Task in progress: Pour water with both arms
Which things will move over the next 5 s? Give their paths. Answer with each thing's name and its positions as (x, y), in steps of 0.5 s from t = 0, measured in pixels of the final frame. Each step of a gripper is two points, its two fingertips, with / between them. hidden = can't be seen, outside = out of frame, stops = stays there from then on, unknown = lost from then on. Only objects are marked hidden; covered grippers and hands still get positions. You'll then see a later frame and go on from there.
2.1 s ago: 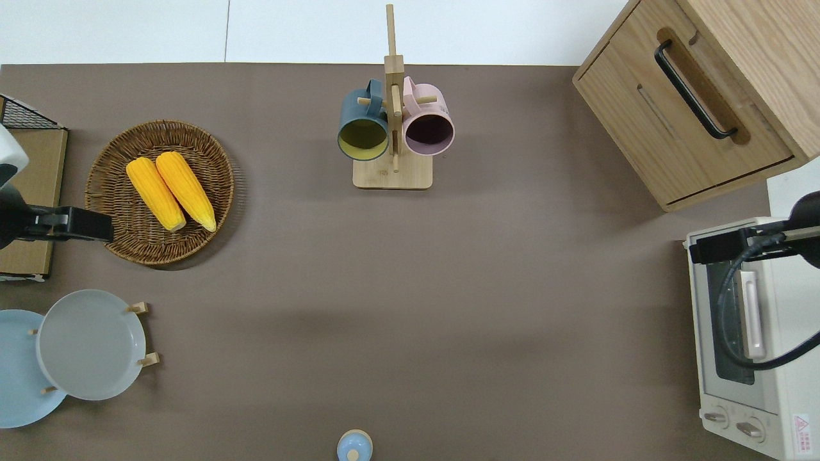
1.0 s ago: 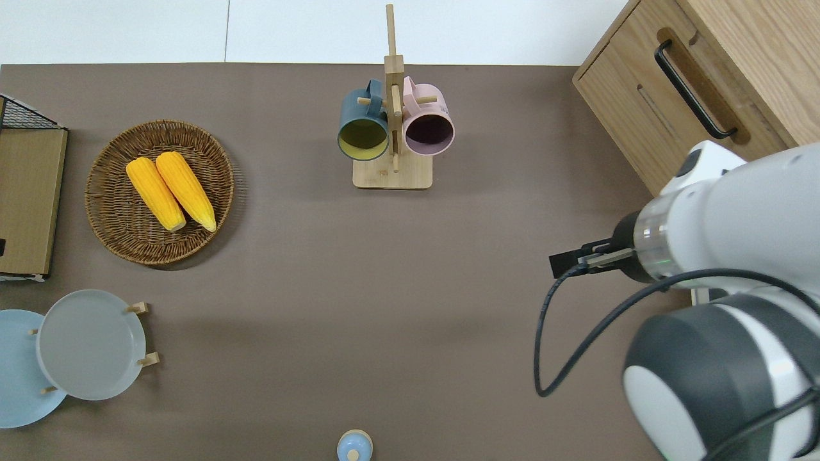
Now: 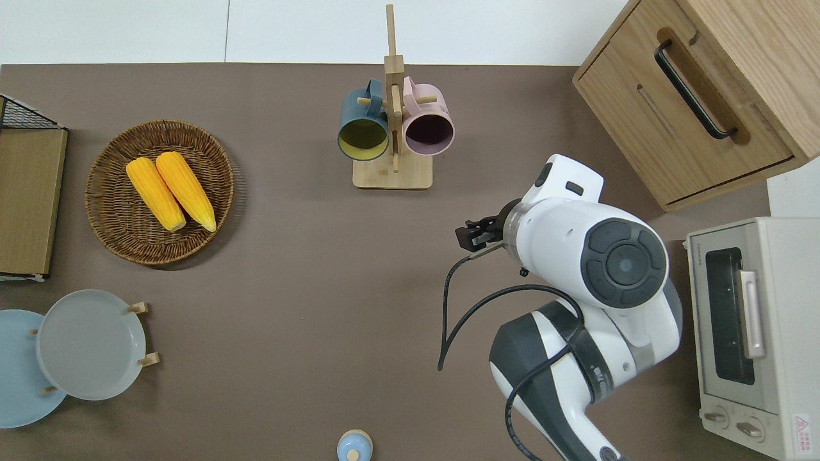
pink mug: (428, 120) (428, 120) (428, 120) (428, 120) (430, 118) (429, 115) (430, 115) (439, 113) (452, 111) (466, 110) (483, 109)
right gripper: (456, 233)/(463, 246) (437, 198)/(446, 210) (429, 166)/(444, 177) (430, 143)/(445, 159) (433, 133)/(445, 151) (433, 132)/(443, 148) (434, 131)/(443, 146) (443, 130)/(451, 144) (457, 128)/(464, 142) (472, 127)/(480, 141) (490, 125)/(498, 139)

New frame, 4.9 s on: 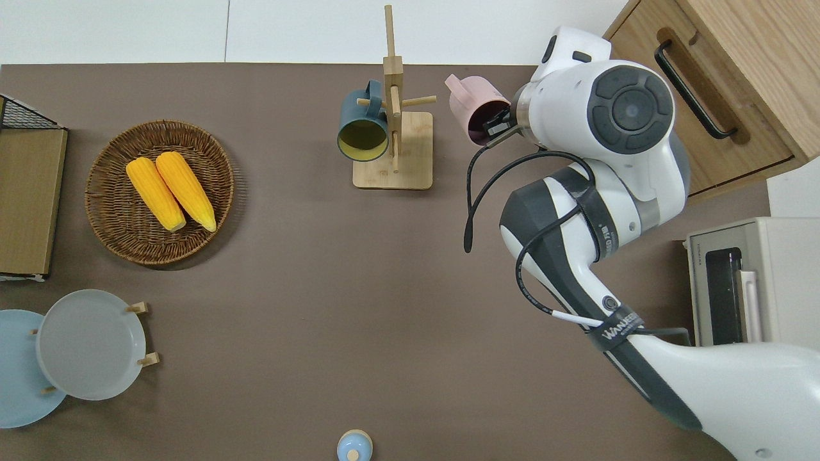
pink mug: (479, 109) (507, 108) (531, 128) (538, 187) (497, 259) (414, 296) (340, 305) (314, 303) (302, 295) stops
clear water bottle: hidden hidden hidden hidden hidden (4, 248) (51, 286) (116, 311) (170, 324) (180, 326) (190, 328)
left gripper: outside outside outside outside outside outside (60, 284)/(55, 261) (129, 310)/(127, 288) (184, 325)/(184, 305) (195, 328)/(195, 307) (205, 330)/(206, 310)
right gripper: (486, 125)/(493, 140) (516, 122)/(523, 137) (543, 138)/(549, 153) (548, 187)/(553, 202) (501, 248)/(507, 261) (411, 280)/(417, 293) (332, 292)/(341, 301) (308, 291)/(317, 297) (295, 288)/(305, 293) (316, 266)/(319, 277) (338, 243)/(333, 261)

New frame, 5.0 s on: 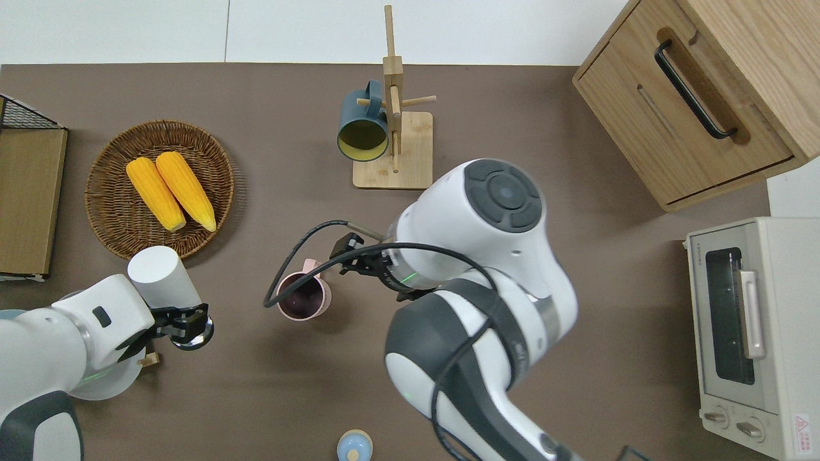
clear water bottle: (190, 328) (232, 346) (260, 366) (267, 374) (269, 372) (270, 368) (266, 364) (260, 357) (261, 354) (264, 359) (268, 365)
left gripper: (205, 330)/(206, 310) (250, 350)/(255, 331) (278, 376)/(287, 357) (286, 382)/(294, 365) (290, 378)/(297, 363) (294, 371)/(299, 359) (291, 366)/(296, 353) (286, 356)/(292, 340) (287, 352)/(294, 333) (292, 357)/(299, 336) (297, 364)/(305, 342)
right gripper: (338, 243)/(333, 261) (471, 235)/(470, 250) (600, 219)/(601, 234) (665, 226)/(666, 241) (681, 226)/(682, 240) stops

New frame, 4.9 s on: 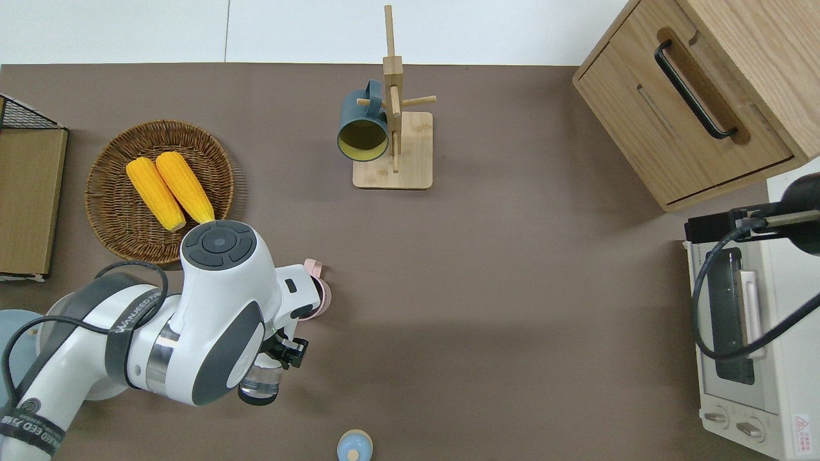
clear water bottle: (268, 365) (268, 367) (268, 369) (269, 369) (271, 369) (273, 367) (275, 364) (278, 370) (278, 359) (269, 341) (198, 286)
left gripper: (297, 364)/(305, 342) (298, 365)/(306, 343) (299, 366)/(307, 343) (300, 366)/(309, 343) (303, 366)/(312, 342) (305, 363)/(313, 340) (306, 359)/(314, 338) (307, 363)/(313, 349) (304, 352)/(308, 338) (293, 335)/(297, 321) (215, 283)/(216, 265)

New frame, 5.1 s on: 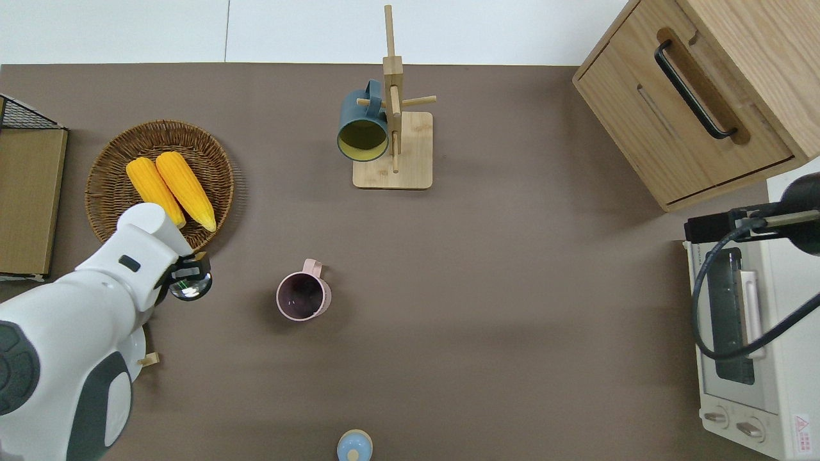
clear water bottle: (188, 278) (115, 234) (97, 224) hidden hidden hidden hidden hidden hidden hidden hidden
left gripper: (204, 275)/(205, 257) (126, 231)/(120, 210) (106, 222)/(100, 200) outside outside outside outside outside outside outside outside

